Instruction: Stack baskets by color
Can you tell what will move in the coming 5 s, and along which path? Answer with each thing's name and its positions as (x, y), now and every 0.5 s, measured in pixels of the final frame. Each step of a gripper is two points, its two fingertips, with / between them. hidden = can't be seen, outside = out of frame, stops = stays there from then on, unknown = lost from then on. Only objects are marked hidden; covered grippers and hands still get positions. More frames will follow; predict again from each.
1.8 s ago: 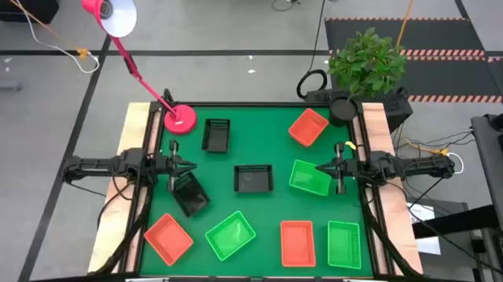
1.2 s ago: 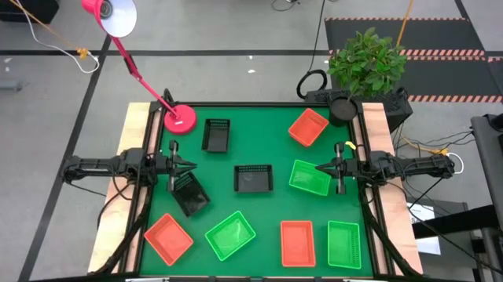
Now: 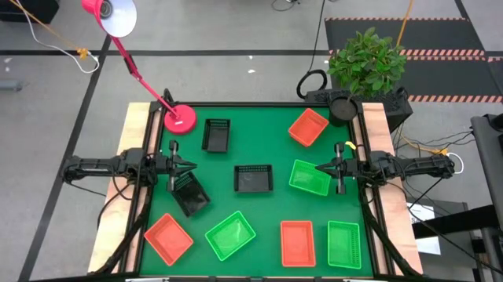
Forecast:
robot's left gripper: (197, 166)/(196, 167) (197, 166)/(196, 167) (197, 166)/(196, 167) (197, 166)/(196, 167) (197, 166)/(196, 167) (194, 161)/(194, 163) (196, 151)/(196, 152) (208, 148)/(208, 150) (230, 169)/(230, 171) stops
robot's right gripper: (314, 169)/(314, 169) (315, 168)/(315, 168) (313, 160)/(313, 160) (305, 153)/(305, 153) (299, 152)/(299, 152) (293, 151)/(293, 151) (293, 152)/(293, 152) (294, 158)/(294, 158) (294, 170)/(293, 168) (291, 174)/(286, 169) (291, 169)/(291, 169)

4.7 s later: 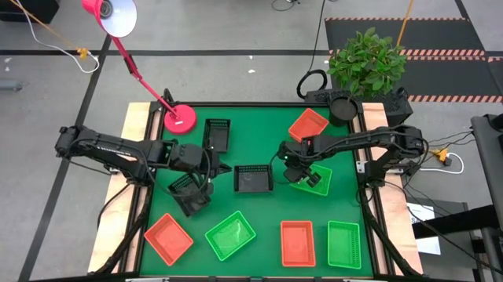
green plastic basket: (310, 178) (312, 181) (314, 184) (333, 211) (347, 237) (355, 250) (348, 246) (348, 243) (346, 241) stops
robot's left gripper: (232, 169)/(232, 170) (232, 168)/(232, 170) (231, 171)/(231, 173) (231, 172)/(231, 174) (231, 172)/(231, 174) (233, 172)/(233, 174) (233, 179)/(232, 180) (232, 181)/(232, 182) (232, 181)/(232, 182) (232, 181)/(232, 183) (231, 191)/(231, 193)
robot's right gripper: (290, 174)/(287, 171) (293, 170)/(293, 170) (309, 165)/(309, 165) (333, 191)/(333, 191) (346, 213)/(346, 212) (350, 228)/(350, 227) (344, 225)/(344, 224) (344, 223)/(344, 222) (341, 223)/(341, 220) (340, 226)/(339, 220) (314, 202)/(314, 195)

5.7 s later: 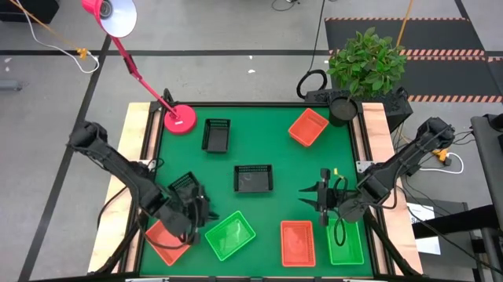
orange plastic basket: (168, 239) (168, 239) (168, 239) (170, 241) (172, 243) (177, 246) (194, 249) (215, 221) (238, 179) (254, 162) (258, 154)
robot's left gripper: (219, 217)/(219, 219) (204, 216)/(205, 221) (191, 229)/(190, 239) (183, 229)/(180, 238) (181, 223)/(177, 231) (180, 231)/(180, 232) (191, 241)/(191, 241) (213, 207)/(213, 207) (226, 171)/(226, 171) (240, 161)/(240, 161) (244, 152)/(244, 152)
robot's right gripper: (298, 198)/(299, 191) (298, 197)/(299, 191) (298, 197)/(299, 191) (298, 197)/(299, 191) (298, 197)/(299, 191) (298, 197)/(299, 191) (294, 200)/(295, 193) (291, 197)/(292, 190) (281, 191)/(284, 184) (268, 181)/(272, 175) (276, 170)/(281, 165)

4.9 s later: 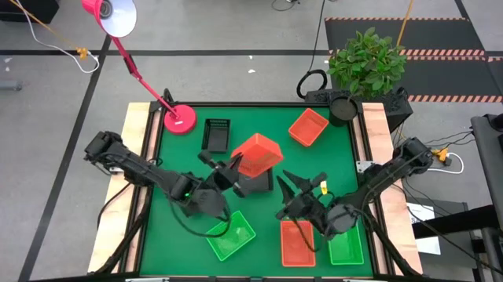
orange plastic basket: (257, 155) (260, 153) (261, 155) (254, 175) (266, 205) (293, 233) (301, 247) (300, 247) (299, 245) stops
robot's left gripper: (242, 154)/(242, 154) (246, 152)/(247, 152) (247, 153)/(248, 153) (245, 160)/(253, 172) (224, 163)/(234, 179) (224, 163)/(234, 179) (228, 166)/(236, 183) (232, 175)/(239, 192) (234, 177)/(239, 195) stops
robot's right gripper: (278, 174)/(283, 169) (273, 146)/(278, 142) (271, 143)/(273, 142) (272, 151)/(272, 151) (261, 186)/(261, 186) (290, 212)/(290, 212) (295, 227)/(295, 227) (291, 226)/(291, 226) (290, 222)/(290, 222) (289, 222)/(289, 221) (289, 222)/(289, 218)

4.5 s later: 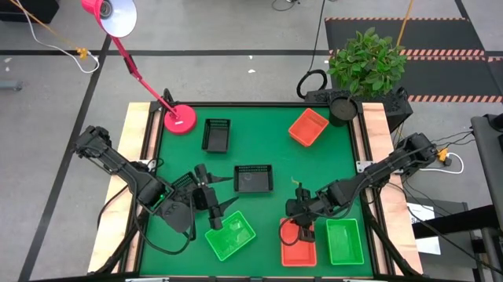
black plastic basket: (189, 194) (189, 194) (189, 194) (189, 194) (189, 194) (189, 194) (189, 192) (189, 193) (206, 183) (233, 172) (250, 171)
robot's left gripper: (234, 179)/(239, 197) (234, 179)/(239, 197) (235, 182)/(240, 201) (228, 189)/(232, 206) (205, 202)/(206, 217) (185, 207)/(178, 221) (180, 202)/(178, 205) (181, 206)/(181, 206) (199, 195)/(199, 195) (227, 179)/(227, 179) (250, 180)/(250, 181)
robot's right gripper: (289, 222)/(289, 221) (289, 222)/(289, 218) (288, 219)/(289, 211) (285, 200)/(287, 192) (287, 196)/(287, 188) (287, 199)/(288, 191) (287, 199)/(287, 191) (287, 199)/(287, 191) (288, 198)/(288, 190) (298, 194)/(299, 185) (305, 187)/(306, 178)

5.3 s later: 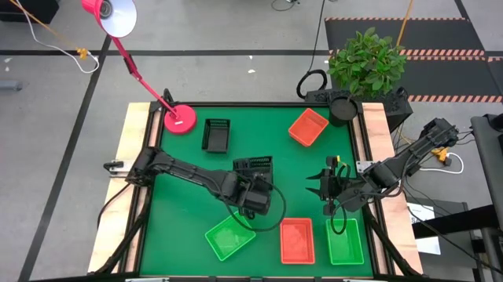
orange plastic basket: (308, 127) (308, 127) (308, 127) (308, 127) (308, 127) (308, 127) (309, 126) (303, 150) (300, 186) (301, 230) (303, 244)
robot's left gripper: (251, 182)/(251, 183) (250, 183)/(250, 184) (251, 184)/(251, 185) (253, 179)/(255, 188) (260, 162)/(262, 170) (264, 166)/(265, 174) (267, 170)/(268, 179) (264, 179)/(265, 187) (260, 179)/(262, 188) (257, 174)/(260, 182) (258, 173)/(261, 182)
robot's right gripper: (305, 187)/(306, 178) (305, 187)/(306, 178) (305, 187)/(306, 178) (305, 187)/(306, 179) (300, 161)/(303, 154) (299, 143)/(302, 137) (298, 139)/(299, 136) (298, 159)/(298, 158) (300, 201)/(300, 200) (301, 256)/(301, 255) (302, 267)/(302, 267)

